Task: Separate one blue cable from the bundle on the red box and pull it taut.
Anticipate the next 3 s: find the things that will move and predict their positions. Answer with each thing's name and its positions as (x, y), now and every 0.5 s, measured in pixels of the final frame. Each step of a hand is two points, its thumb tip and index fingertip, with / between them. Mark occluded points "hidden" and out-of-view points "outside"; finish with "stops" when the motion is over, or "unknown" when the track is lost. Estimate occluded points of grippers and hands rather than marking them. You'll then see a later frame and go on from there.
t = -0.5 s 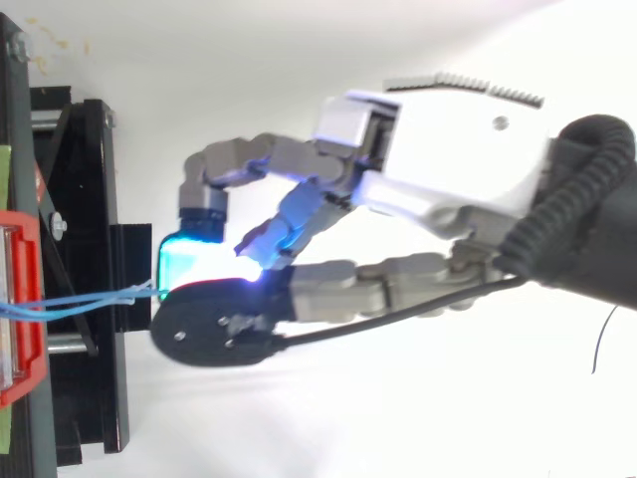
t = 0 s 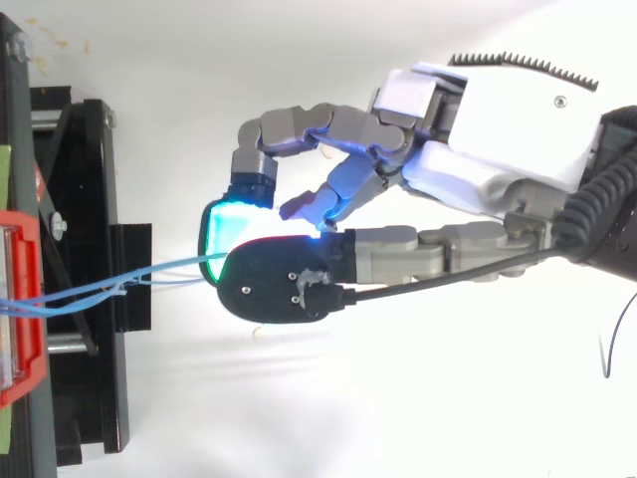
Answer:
robot hand: (226, 280)/(232, 279) (226, 288)/(233, 283) stops

